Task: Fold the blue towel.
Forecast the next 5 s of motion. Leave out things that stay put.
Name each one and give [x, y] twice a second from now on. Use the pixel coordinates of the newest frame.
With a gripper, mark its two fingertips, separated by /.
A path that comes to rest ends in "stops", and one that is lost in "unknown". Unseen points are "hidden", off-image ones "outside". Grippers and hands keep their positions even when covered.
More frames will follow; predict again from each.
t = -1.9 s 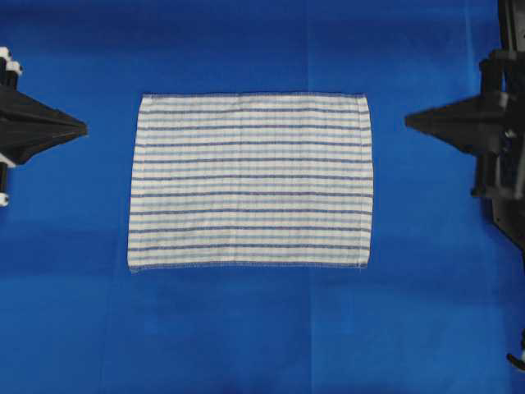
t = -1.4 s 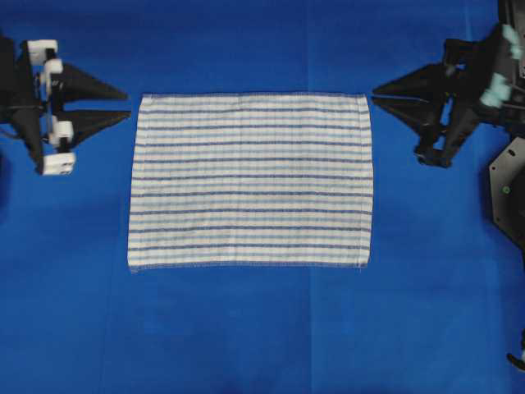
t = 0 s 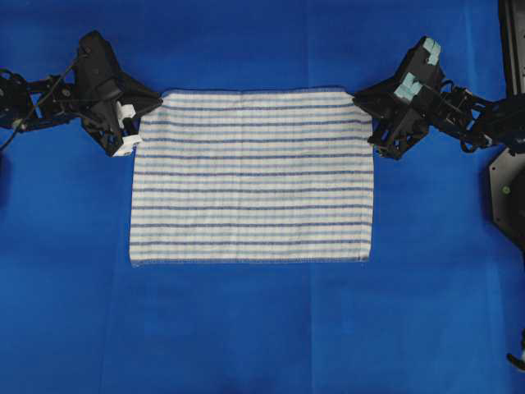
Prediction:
blue-striped white towel: [251, 176] [251, 176] [247, 172] [247, 193] [247, 214] [247, 215] [248, 218] [249, 218] [249, 217] [246, 215] [252, 197]
robot's left gripper: [153, 103]/[156, 109] [144, 98]/[145, 103] [135, 98]/[137, 104] [139, 154]/[140, 160] [137, 210]/[136, 216] [148, 217]/[145, 237] [139, 197]/[134, 240] [139, 160]/[141, 201] [149, 164]/[152, 200] [147, 181]/[147, 186] [145, 172]/[145, 177]
robot's right gripper: [358, 102]/[360, 100] [358, 99]/[360, 96] [361, 102]/[362, 99] [353, 154]/[354, 151] [356, 206]/[356, 203] [358, 221]/[359, 216] [351, 243]/[356, 196] [346, 193]/[360, 152] [341, 192]/[356, 155] [347, 176]/[347, 175] [350, 166]/[351, 166]

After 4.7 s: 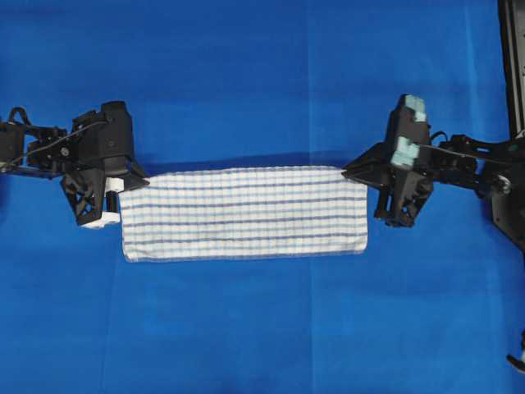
blue-striped white towel: [244, 213] [257, 186] [269, 158] [285, 155] [301, 153] [304, 152] [290, 154] [276, 156] [263, 156] [258, 156] [258, 156]
robot's left gripper: [144, 180]/[144, 184] [145, 173]/[145, 179] [214, 213]/[214, 218] [304, 245]/[304, 251] [329, 248]/[329, 254] [323, 250]/[324, 255] [297, 245]/[297, 250] [268, 228]/[275, 265] [231, 228]/[243, 270] [179, 218]/[186, 262] [184, 142]/[189, 194]
robot's right gripper: [346, 172]/[347, 171] [355, 164]/[355, 164] [339, 105]/[339, 104] [304, 41]/[305, 41] [306, 27]/[306, 26] [304, 38]/[304, 38] [281, 39]/[282, 38] [257, 41]/[260, 36] [241, 61]/[265, 18] [245, 62]/[268, 17] [283, 67]/[306, 17]

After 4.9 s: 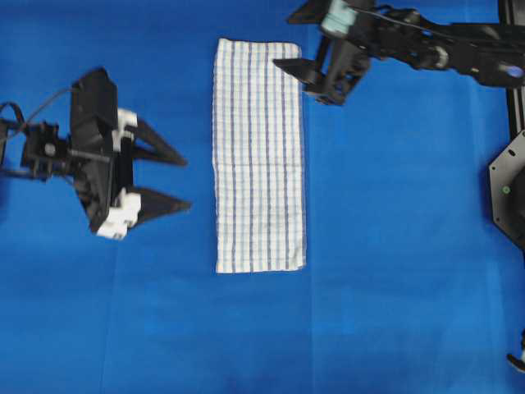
blue-striped white towel: [258, 156] [258, 156] [258, 156] [258, 156] [259, 154] [260, 153] [261, 152] [262, 147] [262, 146] [263, 167] [263, 192]
robot's left gripper: [183, 159]/[187, 209] [182, 74]/[194, 127] [191, 59]/[204, 112] [208, 13]/[227, 60] [221, 24]/[240, 66] [229, 40]/[234, 51] [238, 43]/[240, 46] [242, 32]/[244, 35] [245, 41]/[246, 45] [238, 99]/[239, 104] [234, 196]/[234, 201]
robot's right gripper: [273, 64]/[296, 16] [316, 71]/[340, 20] [311, 69]/[336, 20] [287, 62]/[314, 20] [278, 69]/[303, 29] [280, 59]/[290, 44] [285, 56]/[286, 54] [285, 44]/[286, 42] [287, 56]/[289, 53] [296, 94]/[297, 92] [302, 176]/[303, 173]

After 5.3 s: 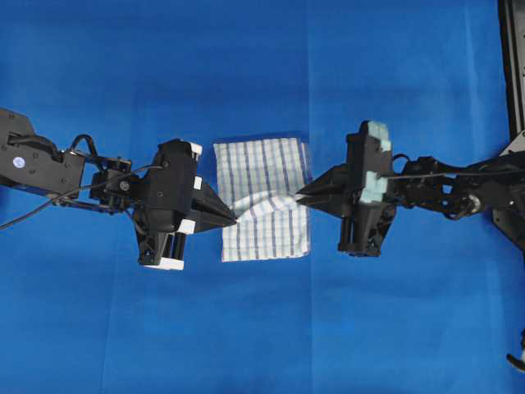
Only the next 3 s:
robot's left gripper: [232, 219]/[231, 224] [233, 232]/[232, 236] [232, 242]/[231, 247] [230, 219]/[219, 279] [184, 201]/[169, 265] [112, 160]/[96, 226] [64, 141]/[51, 205]
robot's right gripper: [300, 198]/[301, 195] [297, 208]/[298, 205] [287, 230]/[294, 207] [290, 247]/[299, 195] [334, 231]/[336, 173] [392, 210]/[390, 149] [412, 195]/[413, 139]

